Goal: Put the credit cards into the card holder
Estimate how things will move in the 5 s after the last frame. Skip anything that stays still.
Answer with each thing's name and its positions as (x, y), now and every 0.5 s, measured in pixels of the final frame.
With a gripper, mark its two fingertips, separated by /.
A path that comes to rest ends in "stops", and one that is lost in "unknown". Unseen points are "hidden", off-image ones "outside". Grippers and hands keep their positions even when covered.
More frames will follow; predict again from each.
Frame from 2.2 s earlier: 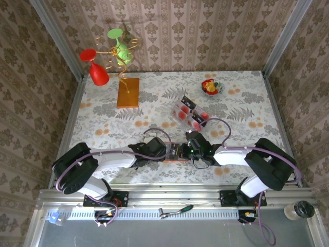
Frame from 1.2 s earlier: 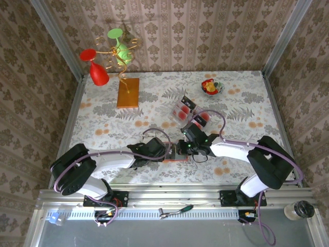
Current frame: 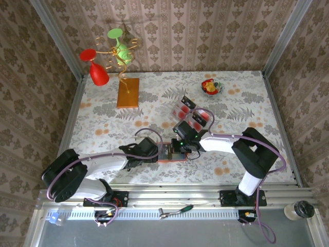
robot's left gripper: (135, 152)/(153, 153) (135, 152)/(153, 153) (135, 152)/(153, 153) (134, 151)/(152, 151) (133, 151)/(150, 151) (132, 151)/(150, 151) (133, 151)/(150, 151) (133, 151)/(151, 151) (132, 150)/(150, 150) (134, 141)/(152, 140) (146, 145)/(164, 145)
robot's right gripper: (171, 150)/(172, 150) (171, 151)/(172, 151) (168, 151)/(168, 151) (165, 151)/(166, 151) (167, 150)/(167, 150) (167, 150)/(168, 150) (168, 151)/(168, 151) (166, 151)/(167, 151) (168, 144)/(169, 144) (176, 140)/(178, 140) (178, 142)/(179, 142)

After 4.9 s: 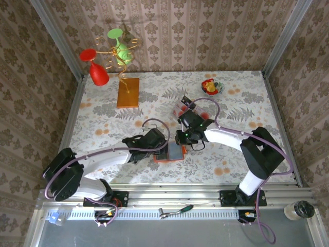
robot's left gripper: (145, 144)/(163, 144) (148, 147)/(166, 148) (152, 144)/(170, 147) (150, 148)/(168, 150) (151, 148)/(169, 150) (151, 147)/(169, 150) (151, 147)/(169, 150) (153, 146)/(171, 149) (151, 149)/(167, 153) stops
robot's right gripper: (177, 141)/(179, 141) (177, 143)/(178, 143) (175, 145)/(176, 145) (175, 144)/(176, 144) (176, 141)/(177, 142) (174, 144)/(175, 144) (174, 144)/(175, 144) (173, 144)/(174, 144) (172, 145)/(173, 145) (171, 143)/(177, 143) (172, 144)/(177, 145)

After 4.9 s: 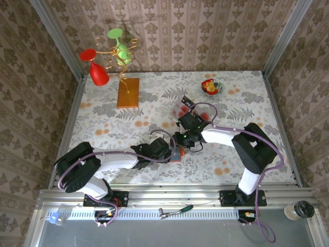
robot's left gripper: (151, 149)/(167, 153) (151, 149)/(167, 152) (151, 149)/(167, 152) (143, 141)/(161, 142) (129, 143)/(147, 142) (128, 145)/(146, 144) (128, 148)/(145, 147) (131, 150)/(148, 149) (133, 151)/(151, 151) (133, 150)/(151, 150) (135, 148)/(153, 147)
robot's right gripper: (172, 144)/(177, 145) (171, 144)/(176, 145) (169, 145)/(174, 146) (165, 146)/(172, 147) (152, 143)/(161, 144) (149, 148)/(158, 150) (152, 145)/(159, 147) (157, 147)/(159, 148) (162, 143)/(165, 144) (177, 147)/(186, 146) (184, 149)/(184, 149)

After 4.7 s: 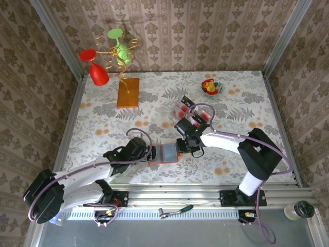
orange card holder: (163, 154) (173, 153) (176, 152) stops
red and white credit card: hidden hidden hidden hidden (195, 125) (195, 125) (194, 125) (188, 133) (182, 140) (179, 145) (178, 147)
robot's left gripper: (134, 149)/(152, 149) (137, 146)/(154, 146) (139, 144)/(157, 144) (139, 141)/(157, 141) (140, 137)/(157, 137) (140, 137)/(157, 137) (141, 138)/(158, 138) (142, 137)/(159, 137) (142, 139)/(159, 139) (144, 142)/(162, 144) (146, 144)/(163, 147)
robot's right gripper: (180, 150)/(185, 149) (190, 149)/(191, 149) (195, 147)/(204, 147) (194, 118)/(206, 116) (190, 122)/(198, 120) (194, 123)/(199, 120) (196, 122)/(197, 122) (195, 119)/(195, 119) (185, 130)/(185, 130) (179, 143)/(179, 143) (178, 145)/(178, 145)

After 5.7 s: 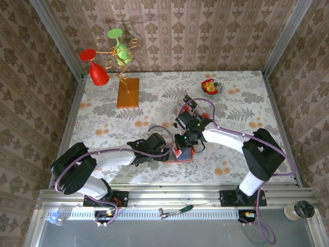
robot's right gripper: (178, 146)/(178, 145) (178, 145)/(178, 145) (182, 144)/(182, 144) (183, 144)/(183, 144) (183, 143)/(183, 143) (182, 143)/(183, 143) (182, 145)/(183, 145) (183, 146)/(183, 147) (183, 150)/(184, 150) stops

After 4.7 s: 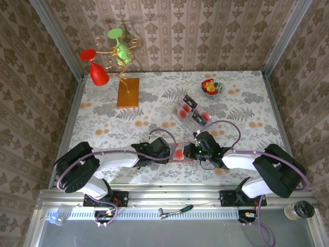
red and white credit card: (179, 152) (178, 152) (178, 152) (175, 152) (175, 152) (174, 152) (171, 152) stops
robot's right gripper: (183, 151)/(184, 151) (184, 152)/(184, 152) (183, 152)/(183, 152) (178, 151)/(181, 152) (180, 150)/(182, 150) (179, 152)/(179, 152) (175, 152)/(175, 152) (175, 152)/(175, 152) (175, 148)/(175, 148) (175, 150)/(175, 150) (172, 149)/(172, 149)

